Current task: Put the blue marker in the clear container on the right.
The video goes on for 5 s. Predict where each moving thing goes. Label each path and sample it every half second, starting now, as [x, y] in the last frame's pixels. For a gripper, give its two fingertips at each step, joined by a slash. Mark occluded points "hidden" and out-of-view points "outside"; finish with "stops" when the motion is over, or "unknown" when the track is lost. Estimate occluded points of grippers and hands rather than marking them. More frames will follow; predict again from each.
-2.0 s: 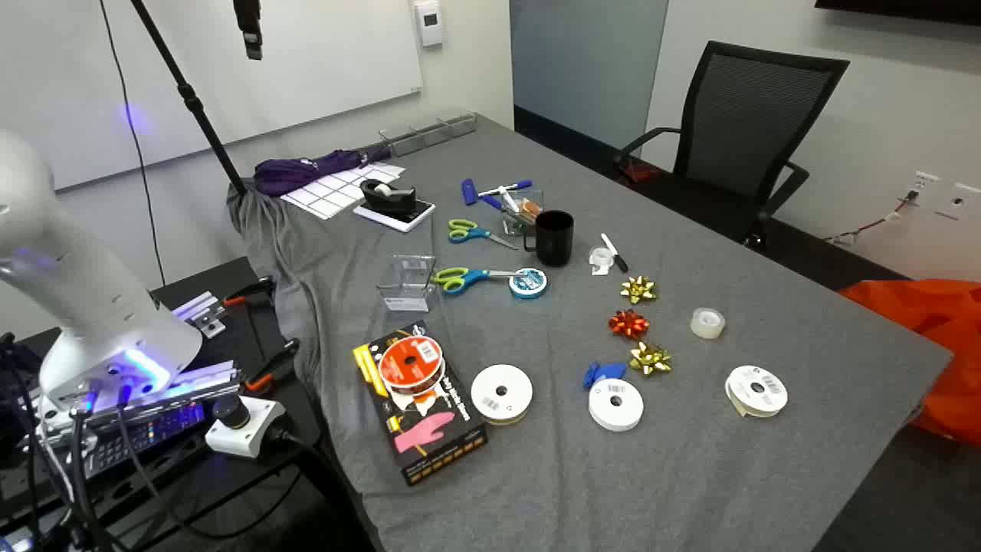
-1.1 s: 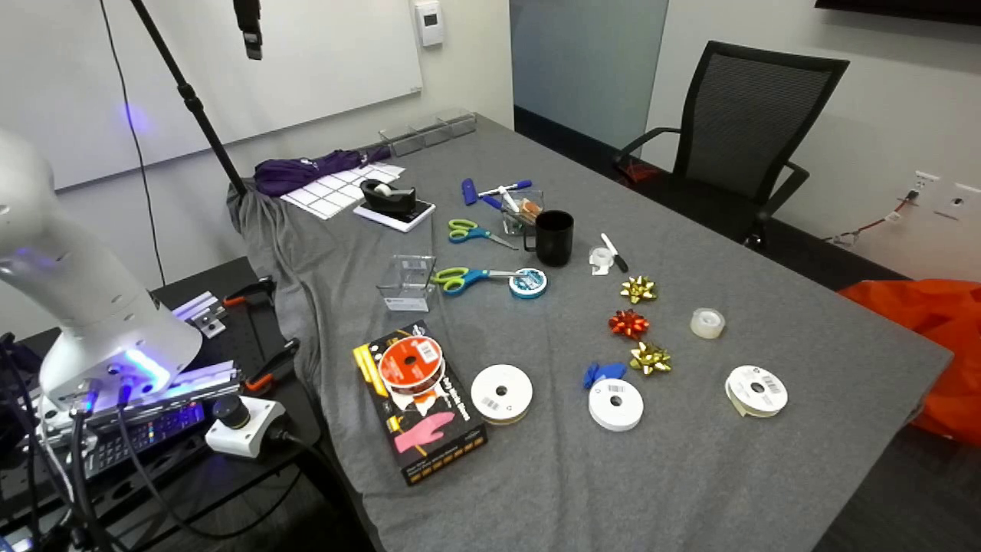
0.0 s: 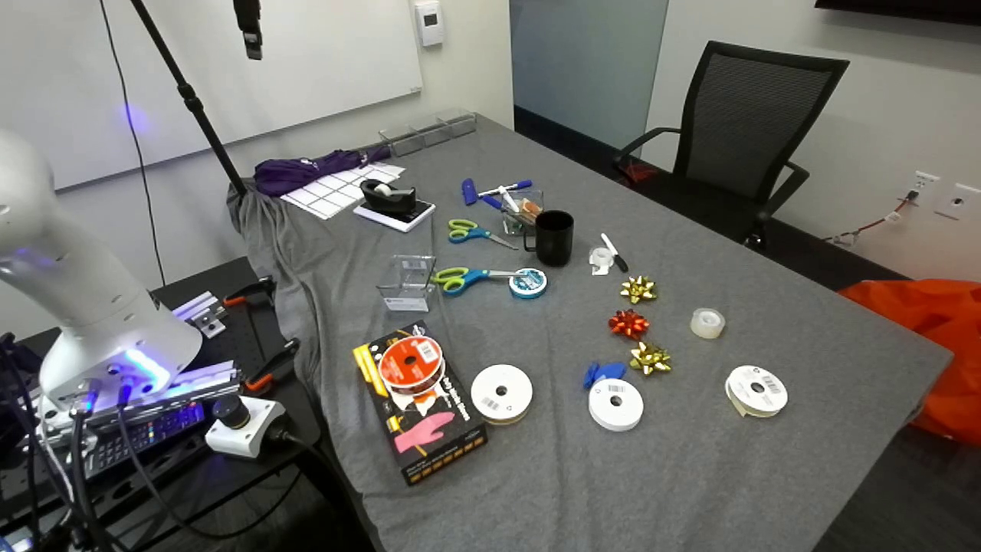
gripper: [258, 56]/[258, 44] [258, 56]/[258, 44] [258, 56]/[258, 44] [258, 56]/[258, 44] [262, 56]/[264, 43] [321, 72]/[333, 55] [375, 103]/[399, 86] [414, 119]/[443, 105] [413, 116]/[442, 101] [413, 139]/[445, 129] [429, 169]/[460, 162]

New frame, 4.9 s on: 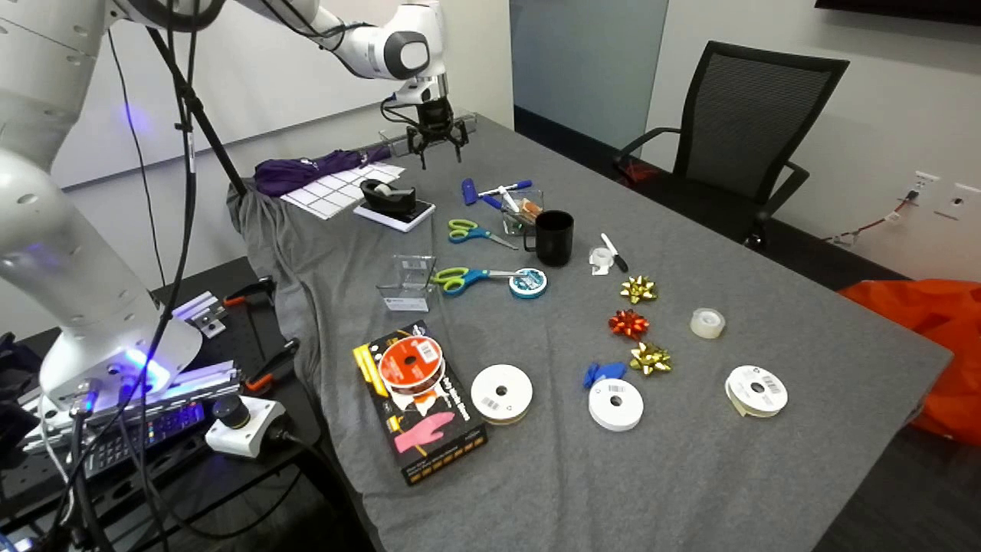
blue marker: [469, 192] [469, 192] [469, 192] [469, 192] [468, 192] [466, 187] [463, 170] [463, 152] [467, 148] [456, 155] [430, 170]
gripper: [426, 167]/[458, 160] [440, 178]/[470, 171] [445, 184]/[475, 179] [453, 186]/[479, 182] [464, 188]/[475, 186] [463, 185]/[474, 184] [458, 167]/[470, 167] [457, 150]/[469, 148] [461, 142]/[472, 139] [448, 151]/[458, 148] [409, 170]/[419, 167]

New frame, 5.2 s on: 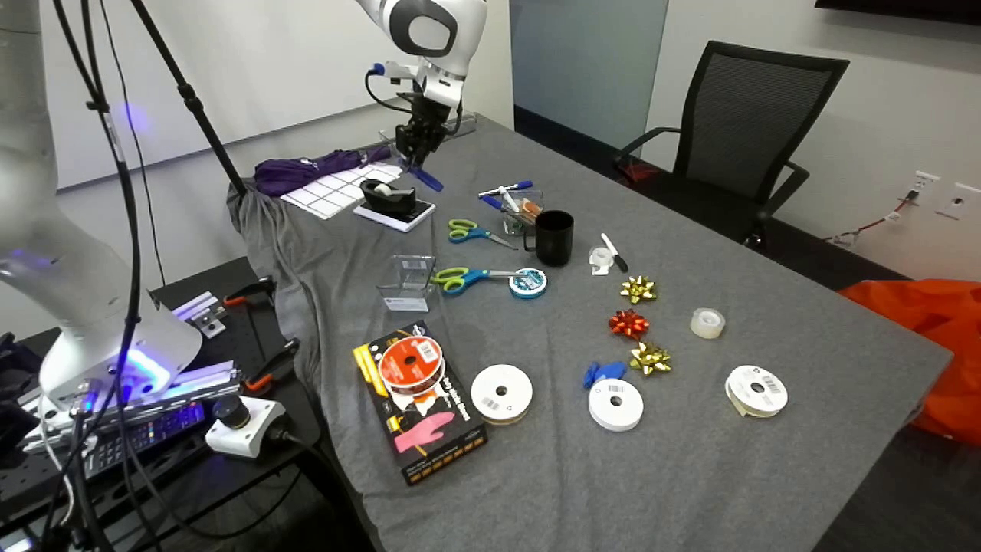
blue marker: [422, 176] [421, 177] [412, 193] [394, 216] [374, 230] [373, 245] [381, 257] [394, 268] [402, 274] stops
gripper: [407, 171]/[417, 169] [406, 171]/[417, 169] [399, 190]/[407, 186] [377, 215]/[384, 210] [358, 228]/[364, 220] [355, 247]/[360, 238] [365, 256]/[370, 246] [381, 272]/[386, 262] [387, 278]/[396, 263] [385, 276]/[399, 250] [376, 268]/[386, 243]

